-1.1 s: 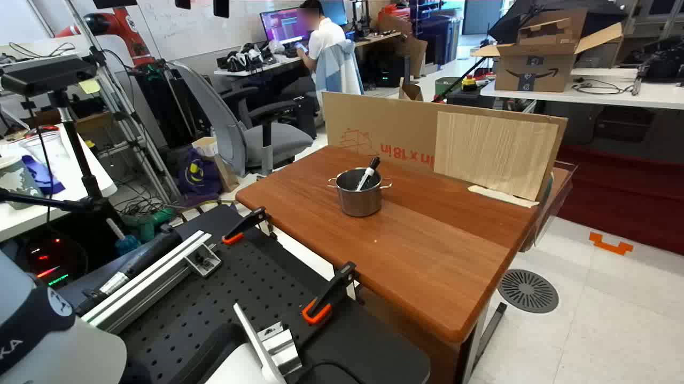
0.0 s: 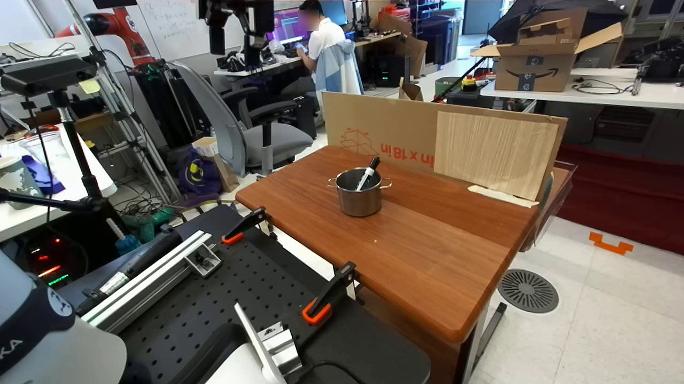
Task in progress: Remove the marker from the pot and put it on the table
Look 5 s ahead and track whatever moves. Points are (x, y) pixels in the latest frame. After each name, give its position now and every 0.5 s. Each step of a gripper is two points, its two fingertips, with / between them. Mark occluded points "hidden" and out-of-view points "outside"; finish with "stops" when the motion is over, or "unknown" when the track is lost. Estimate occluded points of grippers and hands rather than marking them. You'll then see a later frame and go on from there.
white marker with black cap: (363, 180) (363, 180) (363, 180) (363, 180) (363, 180) (363, 180) (365, 181) (367, 176) (368, 168) (376, 146) (391, 151)
gripper: (252, 65)/(220, 56) (312, 129)/(278, 119) (366, 166)/(330, 155) (399, 168)/(362, 159) (406, 168)/(370, 159) (403, 166)/(369, 157) (392, 173)/(371, 168) (384, 171)/(377, 169) (383, 160)/(376, 158) (393, 125)/(386, 123) (415, 134)/(407, 131)

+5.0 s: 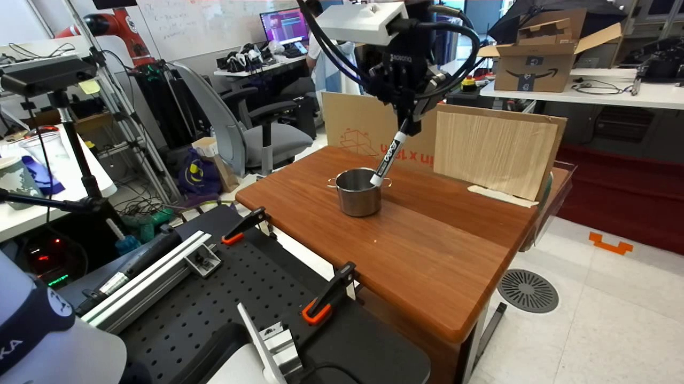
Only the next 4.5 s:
white marker with black cap: (391, 151) (409, 193) (425, 220) (439, 232) (440, 231) (440, 228) (433, 222) stops
gripper: (415, 134)/(407, 131) (438, 180)/(430, 175) (450, 211)/(442, 204) (467, 225)/(459, 218) (467, 229)/(460, 223) (469, 228)/(460, 222) (477, 232)/(451, 211) (486, 235)/(452, 208) (489, 220)/(455, 194) (488, 177)/(453, 155)

